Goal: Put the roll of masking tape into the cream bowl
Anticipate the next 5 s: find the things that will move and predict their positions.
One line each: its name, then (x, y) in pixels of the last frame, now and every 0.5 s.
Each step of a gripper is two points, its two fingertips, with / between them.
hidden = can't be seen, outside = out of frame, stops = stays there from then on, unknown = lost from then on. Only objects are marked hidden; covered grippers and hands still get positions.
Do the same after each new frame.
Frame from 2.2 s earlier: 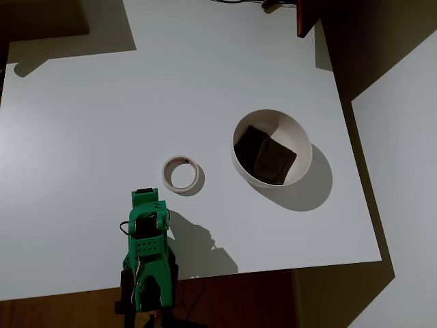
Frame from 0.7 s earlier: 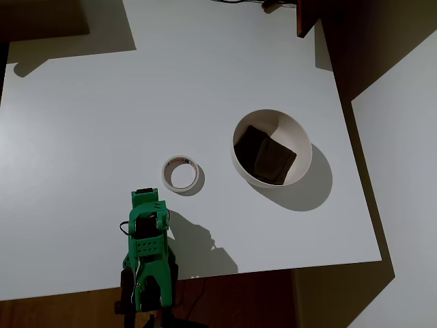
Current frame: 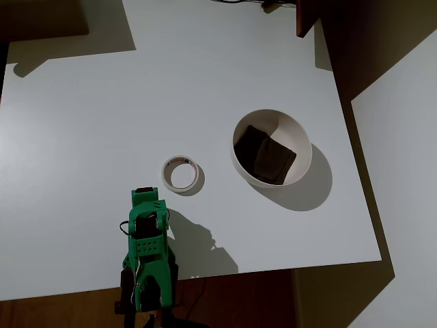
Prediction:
roll of masking tape: (180, 174) (180, 174) (180, 174) (180, 174) (180, 174) (172, 171) (166, 163) (198, 157) (243, 153) (287, 148) (287, 139)
gripper: (147, 194)/(147, 193) (166, 186)/(166, 186) (174, 186)/(179, 176) (172, 192)/(177, 182) (166, 191)/(170, 182) (165, 190)/(165, 188) (161, 183)/(161, 181) (181, 176)/(183, 174) (232, 167)/(234, 166) (273, 161)/(275, 159) (274, 150)/(276, 148)

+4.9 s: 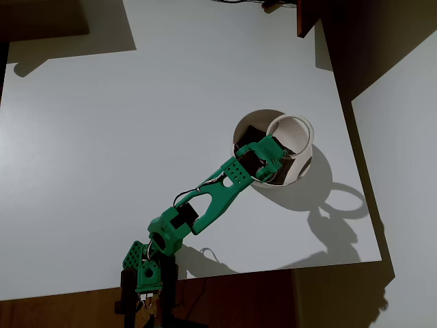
roll of masking tape: (290, 137) (283, 143) (281, 149) (274, 153) stops
gripper: (276, 149)/(278, 148) (267, 153)/(269, 152) (273, 158)/(280, 153) (278, 156)/(280, 155) (257, 139)/(257, 139) (180, 134)/(180, 134) (150, 159)/(150, 159) (147, 181)/(147, 181) (147, 190)/(147, 190) stops

